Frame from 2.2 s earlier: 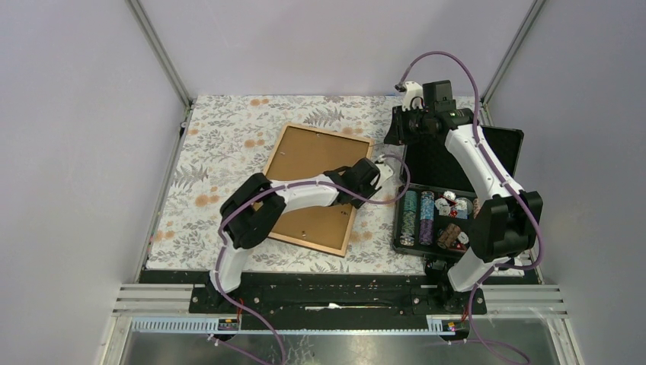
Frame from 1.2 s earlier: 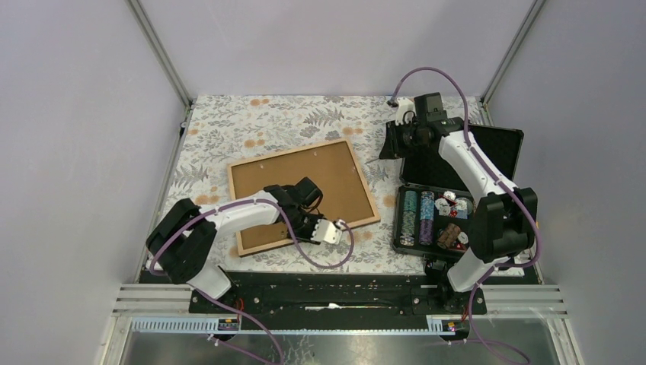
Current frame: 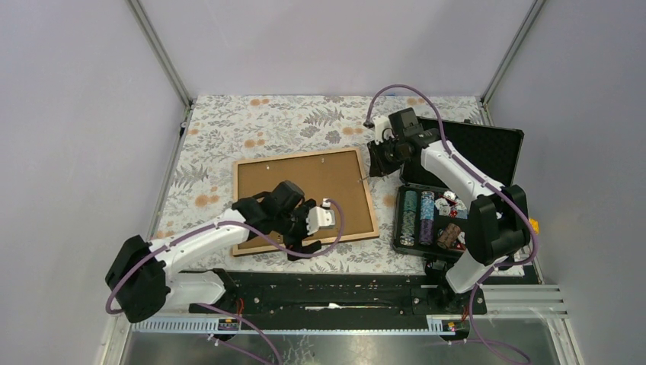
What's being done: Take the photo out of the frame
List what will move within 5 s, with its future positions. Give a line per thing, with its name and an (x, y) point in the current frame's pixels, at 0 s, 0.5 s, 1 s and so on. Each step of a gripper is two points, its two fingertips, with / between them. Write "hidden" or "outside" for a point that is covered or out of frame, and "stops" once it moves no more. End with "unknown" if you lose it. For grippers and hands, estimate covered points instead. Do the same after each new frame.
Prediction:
orange-handled screwdriver: (372, 174) (369, 176) (369, 176) (367, 173) (365, 171) (364, 170) (361, 169) (358, 166) (354, 165) (347, 176) (341, 183)
robot's left gripper: (307, 228)/(311, 255) (312, 229)/(313, 249) (313, 235)/(313, 246) (315, 238)/(315, 242) (316, 237)/(316, 242) (316, 238)/(316, 242) (316, 238)/(316, 243) (313, 239)/(313, 244) (309, 207)/(314, 234) (308, 185)/(317, 209) (312, 193)/(318, 209)
robot's right gripper: (371, 174)/(374, 173) (367, 179)/(370, 177) (368, 178)/(371, 176) (366, 174)/(369, 172) (365, 173)/(368, 170) (361, 171)/(364, 169) (358, 172)/(361, 169) (356, 166)/(359, 164) (349, 166)/(351, 164) (338, 181)/(339, 179) (331, 194)/(332, 192)

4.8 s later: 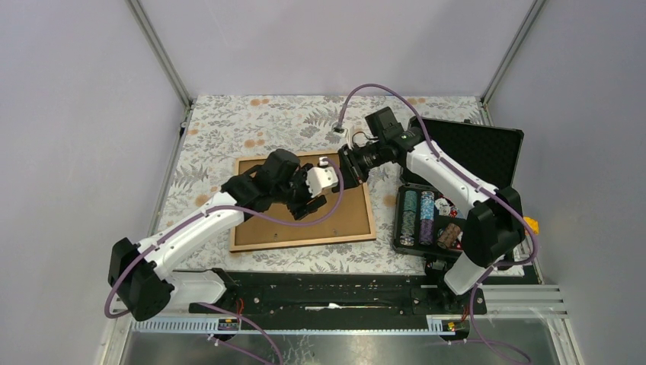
orange-handled screwdriver: (342, 182) (339, 183) (305, 174) (249, 159) (210, 169) (192, 184) (189, 188) hidden hidden (177, 195) (177, 195)
robot's left gripper: (310, 191)/(317, 210) (316, 199)/(319, 207) (319, 206)/(319, 206) (255, 183)/(255, 183) (197, 202)/(197, 202) (184, 211)/(185, 211) (178, 209)/(186, 210) (175, 207)/(189, 210) (198, 191)/(212, 200) (279, 215)/(282, 233) (301, 237)/(301, 250)
robot's right gripper: (332, 190)/(334, 188) (329, 196)/(330, 194) (327, 197)/(330, 193) (340, 175)/(351, 168) (347, 188)/(360, 178) (348, 189)/(361, 178) (348, 190)/(361, 179) (348, 190)/(361, 179) (349, 192)/(363, 181) (352, 191)/(367, 178) (359, 203)/(373, 188)

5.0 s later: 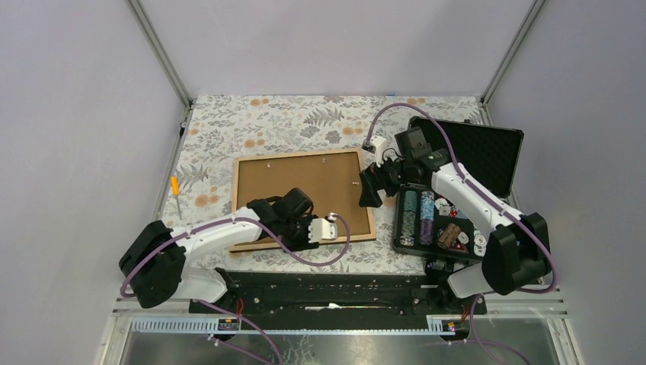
black picture frame: (300, 199) (300, 199) (301, 197) (303, 194) (303, 195) (304, 192) (304, 188) stops
brown backing board: (300, 199) (300, 199) (301, 197) (303, 194) (303, 194) (304, 191) (304, 186) stops
robot's left gripper: (302, 237)/(302, 250) (303, 241)/(303, 245) (304, 242)/(304, 246) (309, 230)/(309, 233) (310, 230)/(310, 234) (312, 216)/(314, 231) (283, 181)/(290, 216) (284, 187)/(282, 220) (279, 196)/(277, 226) (262, 207)/(263, 215) (266, 208)/(267, 215)
robot's right gripper: (360, 204)/(374, 189) (380, 217)/(390, 192) (388, 234)/(391, 204) (375, 238)/(373, 209) (366, 229)/(364, 205) (361, 214)/(361, 207) (358, 209)/(358, 202) (357, 207)/(357, 199) (356, 206)/(356, 198) (358, 207)/(358, 199) (355, 222)/(354, 196)

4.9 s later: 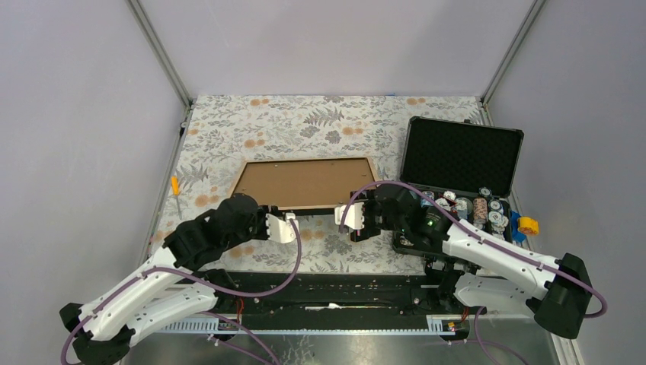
black picture frame: (306, 185) (307, 185) (308, 185) (308, 184) (305, 183) (304, 182) (306, 178) (311, 142) (326, 107) (337, 99) (323, 129)
mountain landscape photo: hidden hidden hidden hidden hidden hidden hidden hidden (325, 109) (336, 100) (322, 129)
robot's left gripper: (266, 208)/(267, 216) (269, 208)/(270, 215) (270, 209)/(271, 216) (270, 209)/(271, 217) (269, 211)/(270, 219) (267, 214)/(268, 221) (242, 168)/(261, 204) (223, 153)/(250, 183) (230, 152)/(256, 181) (243, 156)/(265, 185) (241, 163)/(264, 191)
robot's right gripper: (356, 221)/(356, 196) (340, 220)/(339, 191) (324, 212)/(321, 189) (323, 203)/(322, 194) (325, 202)/(324, 188) (326, 195)/(325, 189) (332, 194)/(331, 187) (326, 174)/(327, 167) (348, 123)/(352, 118) (347, 120)/(351, 120) (337, 146)/(339, 150)

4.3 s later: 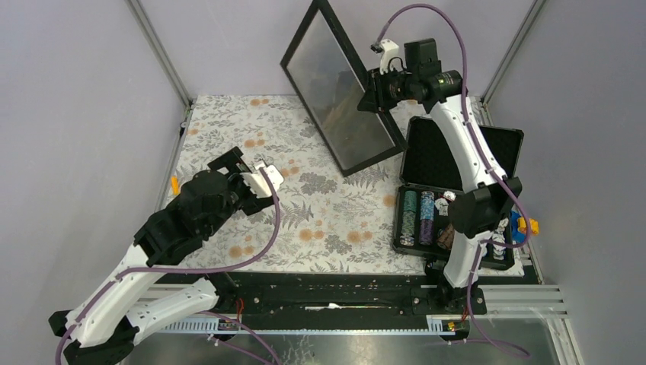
black picture frame: (341, 90) (328, 119) (314, 148) (300, 175) (302, 180) (305, 185) stops
mountain landscape photo: (340, 91) (326, 120) (312, 149) (298, 176) (300, 181) (302, 186) stops
robot's left gripper: (240, 155)/(264, 184) (242, 159)/(265, 187) (246, 175)/(267, 200) (234, 172)/(260, 190) (226, 177)/(251, 190) (225, 178)/(251, 190) (224, 177)/(250, 188) (223, 179)/(249, 189) (234, 193)/(257, 200) (241, 198)/(257, 199) (252, 198)/(259, 199)
robot's right gripper: (356, 109)/(361, 107) (339, 144)/(341, 148) (340, 159)/(342, 163) (327, 178)/(329, 181) (326, 188)/(328, 190) (329, 197)/(341, 206) (332, 198)/(354, 204) (337, 202)/(361, 202) (346, 197)/(364, 193) (347, 197)/(361, 193) (350, 195)/(357, 193)

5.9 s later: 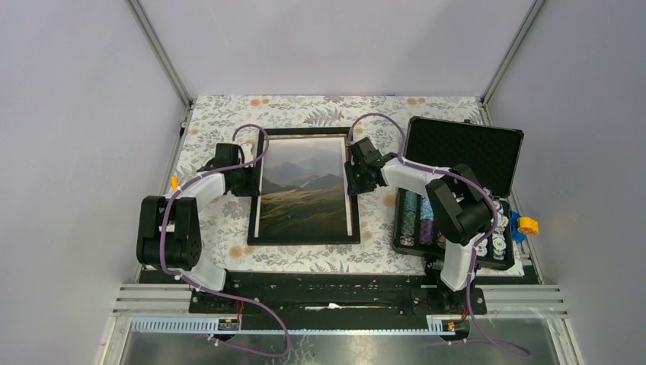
black picture frame: (304, 186) (304, 182) (304, 178) (305, 174) (306, 171) (308, 169) (308, 169) (308, 169) (310, 167) (313, 161) (314, 158)
mountain landscape photo: (302, 189) (302, 186) (302, 183) (302, 179) (303, 176) (304, 175) (304, 175) (304, 175) (305, 173) (307, 169) (310, 167)
brown backing board: (305, 189) (305, 186) (305, 183) (305, 180) (306, 177) (307, 176) (307, 176) (307, 176) (308, 174) (310, 171) (312, 169)
robot's left gripper: (255, 193)/(257, 193) (255, 189)/(257, 189) (256, 186)/(257, 186) (256, 182)/(258, 182) (251, 179)/(262, 179) (239, 173)/(257, 195) (243, 208)/(254, 232) (244, 203)/(254, 228) (245, 202)/(255, 224) (245, 196)/(257, 217) (248, 184)/(261, 205)
robot's right gripper: (350, 193)/(357, 191) (350, 189)/(357, 187) (350, 184)/(357, 182) (349, 181)/(356, 179) (349, 173)/(361, 170) (358, 150)/(372, 148) (360, 163)/(373, 161) (343, 172)/(363, 168) (346, 179)/(366, 173) stops

